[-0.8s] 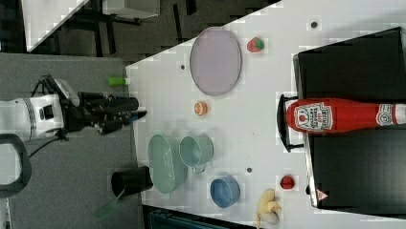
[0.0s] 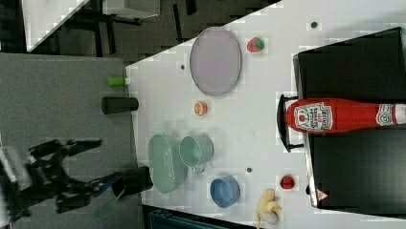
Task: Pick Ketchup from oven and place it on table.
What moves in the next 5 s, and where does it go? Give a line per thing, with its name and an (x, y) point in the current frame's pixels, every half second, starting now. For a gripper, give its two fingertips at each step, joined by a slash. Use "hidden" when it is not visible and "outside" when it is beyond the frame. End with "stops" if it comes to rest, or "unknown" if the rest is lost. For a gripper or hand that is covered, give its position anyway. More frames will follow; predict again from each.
red ketchup bottle: (344, 116) (344, 116) (344, 116) (346, 116) (349, 116) (351, 117) (294, 96) (217, 72) (179, 94) (198, 105) (226, 114)
black robot gripper: (101, 143)/(121, 175) (186, 122)/(201, 161) (270, 102)/(282, 147) (308, 95)/(317, 140) (315, 97)/(322, 137) (323, 100)/(327, 135) (269, 89)/(280, 118) (197, 77)/(217, 99) (173, 99)/(184, 109) (194, 111)/(203, 118) (221, 120)/(230, 127)

